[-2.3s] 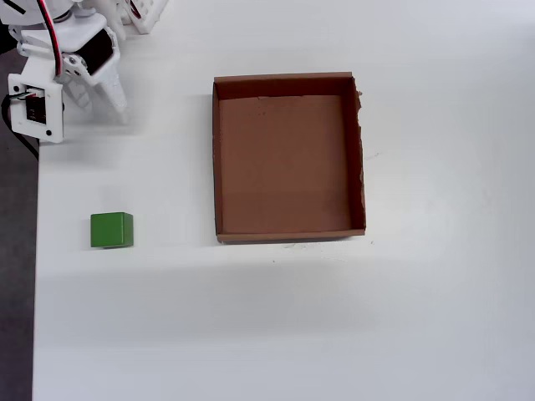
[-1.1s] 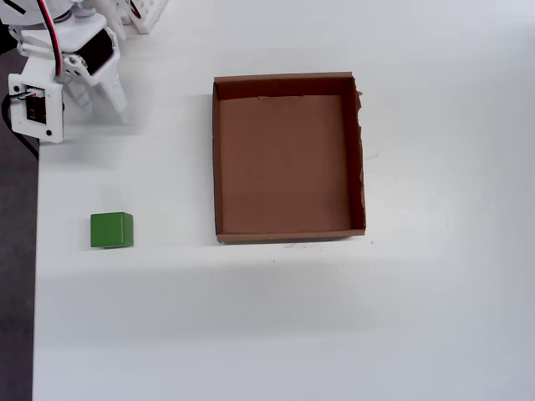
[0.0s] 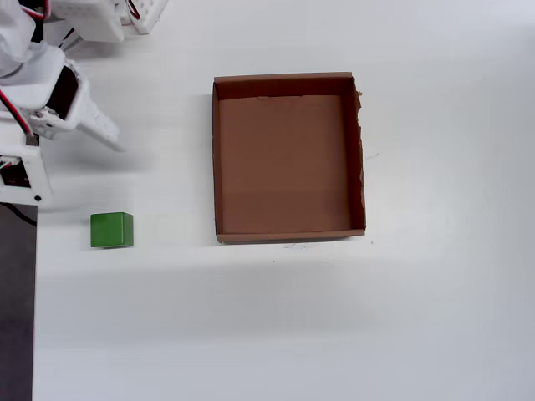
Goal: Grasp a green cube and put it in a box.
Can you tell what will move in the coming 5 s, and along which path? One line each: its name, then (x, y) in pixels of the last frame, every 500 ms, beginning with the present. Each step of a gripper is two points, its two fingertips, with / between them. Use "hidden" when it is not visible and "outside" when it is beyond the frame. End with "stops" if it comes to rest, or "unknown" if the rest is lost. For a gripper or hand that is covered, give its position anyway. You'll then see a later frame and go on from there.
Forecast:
green cube: (111, 230) (111, 230) (111, 230) (111, 230) (111, 230) (112, 229) (114, 229) (115, 231) (164, 226) (252, 188) (289, 159)
white robot gripper: (123, 150)/(43, 164) (121, 206)/(38, 232) (136, 233)/(59, 250) (138, 232)/(65, 246) (139, 231)/(72, 241) (140, 229)/(81, 237) (140, 227)/(92, 234) (142, 229)/(99, 234) (191, 223)/(147, 228) (275, 185)/(234, 189) (307, 157)/(271, 161)

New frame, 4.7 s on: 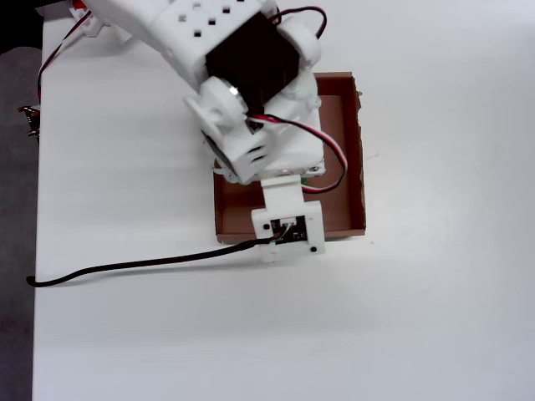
white robot gripper: (309, 163)/(271, 166) (306, 154)/(270, 159) (305, 154)/(263, 159) (302, 157)/(243, 161) (278, 172)/(209, 170) (180, 166)/(111, 163) (119, 128)/(62, 125) (132, 102)/(86, 102) (136, 109)/(93, 108) (137, 110)/(94, 110) (135, 110)/(95, 111)

